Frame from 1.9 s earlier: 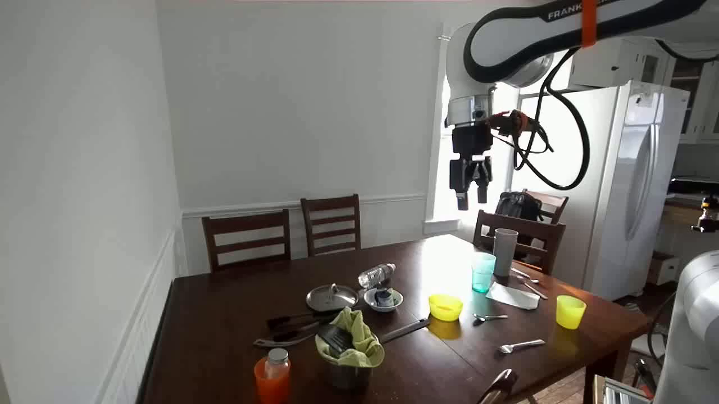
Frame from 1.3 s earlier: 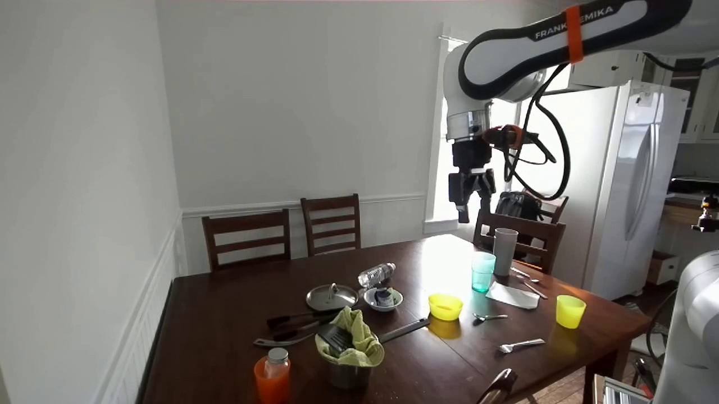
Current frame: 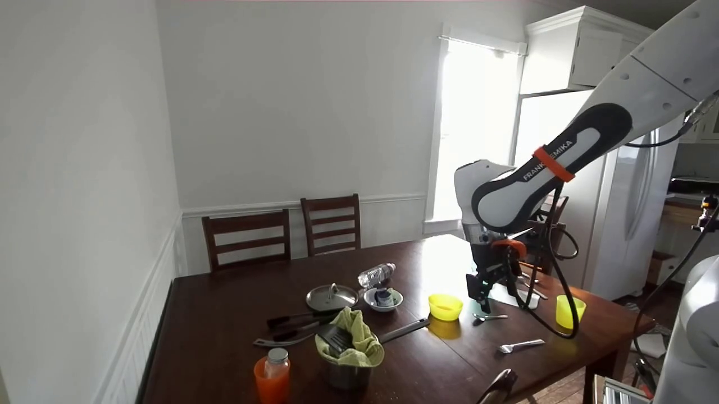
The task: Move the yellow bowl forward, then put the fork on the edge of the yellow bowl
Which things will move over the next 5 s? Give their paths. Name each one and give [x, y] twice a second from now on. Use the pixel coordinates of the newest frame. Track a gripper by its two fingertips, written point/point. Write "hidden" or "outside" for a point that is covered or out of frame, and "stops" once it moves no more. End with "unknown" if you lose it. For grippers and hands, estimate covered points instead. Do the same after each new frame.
gripper: [511, 295]/[486, 310] [511, 300]/[489, 320] [507, 311]/[485, 330] [514, 317]/[492, 336] [515, 319]/[493, 338] [508, 330]/[488, 350] [509, 334]/[490, 353] [500, 345]/[492, 354] [497, 344]/[495, 346] [497, 327]/[494, 330] [486, 302]/[483, 304]

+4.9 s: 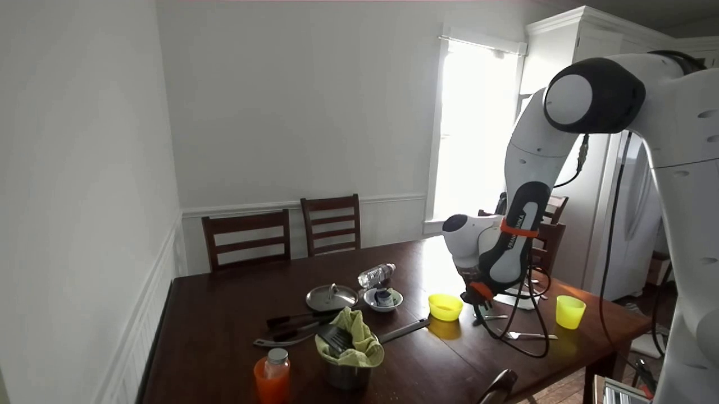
silver fork: [531, 336] [531, 336] [531, 336] [531, 336] [531, 336] [533, 335] [532, 332] [520, 326] [507, 320] [502, 319] [498, 318]
gripper: [488, 305]/[485, 307] [499, 309]/[486, 316] [512, 321]/[488, 334] [513, 326]/[492, 339] [512, 329]/[497, 339] [508, 333]/[504, 336] [510, 332]/[507, 334] [498, 321]/[495, 323] [483, 312]/[480, 313] [481, 312]/[478, 313] [476, 311]/[472, 312]

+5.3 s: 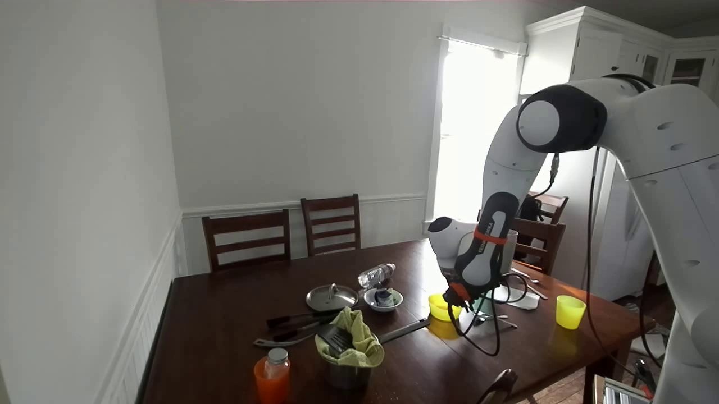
yellow bowl: [445, 306] [445, 306] [445, 306] [445, 306] [445, 306] [445, 308] [448, 314] [450, 317] [452, 319] stops
silver fork: [493, 316] [485, 313] [485, 314] [511, 325] stops
gripper: [470, 308]/[467, 309] [463, 300]/[460, 301] [457, 294]/[453, 295] [456, 290]/[453, 290] [461, 294]/[450, 296] [470, 306]/[447, 312] [478, 313]/[453, 321] [486, 319]/[462, 330] [489, 302]/[463, 309] [509, 301]/[479, 300] [515, 308]/[486, 300]

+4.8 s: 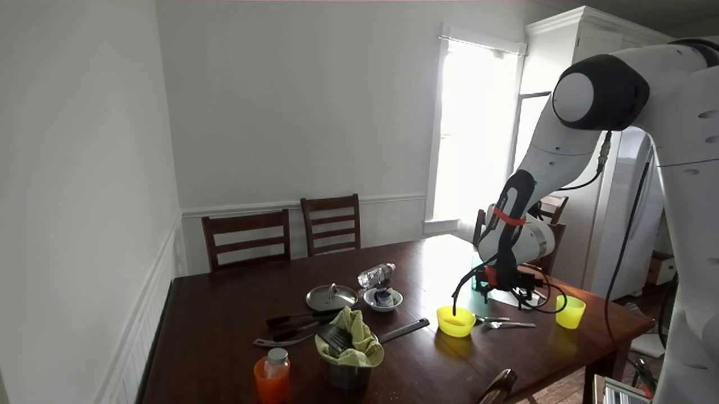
gripper: [518, 307]/[487, 302] [514, 311]/[485, 301] [520, 318]/[493, 304] [523, 329]/[497, 316] [513, 331]/[494, 321] [517, 328]/[495, 316] [515, 329]/[492, 316] [512, 329]/[493, 319] [521, 330]/[497, 318] [513, 328]/[501, 323] [504, 326]/[502, 325]

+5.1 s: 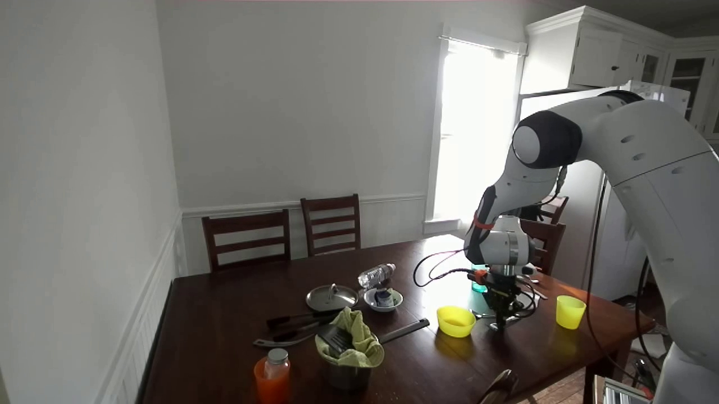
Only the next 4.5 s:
silver fork: [503, 322] [492, 318] [480, 314] stops
gripper: [502, 324]/[500, 323] [491, 314]/[489, 313] [479, 317]/[477, 315] [477, 317]/[475, 316] [479, 317]/[477, 315] [479, 317]/[477, 315] [485, 318]/[472, 309] [496, 309]/[475, 296] [510, 293]/[483, 283] [512, 277]/[482, 272]

